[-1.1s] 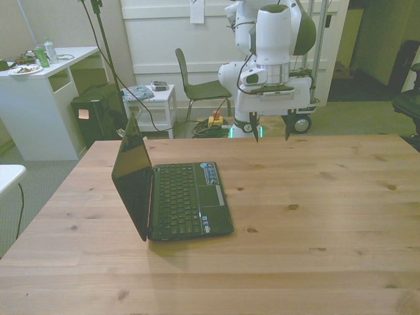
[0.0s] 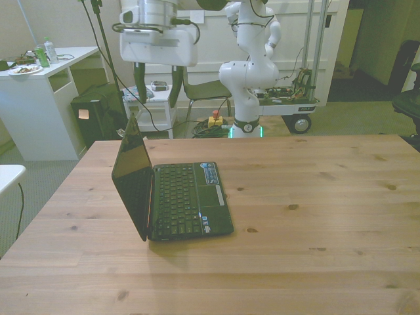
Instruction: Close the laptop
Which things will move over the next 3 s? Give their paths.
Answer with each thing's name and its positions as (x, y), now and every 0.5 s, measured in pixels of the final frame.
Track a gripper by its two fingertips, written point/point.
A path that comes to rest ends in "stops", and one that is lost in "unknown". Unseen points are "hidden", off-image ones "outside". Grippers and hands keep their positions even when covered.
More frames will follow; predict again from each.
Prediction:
black laptop: (168, 192) (168, 192) (168, 192) (168, 192) (169, 192) (176, 193) (183, 195)
gripper: (146, 99)/(173, 103) (93, 97)/(115, 102) (83, 117)/(102, 123) (91, 130)/(109, 135) (101, 134)/(109, 137) (119, 141)/(121, 142) (162, 162)/(162, 162)

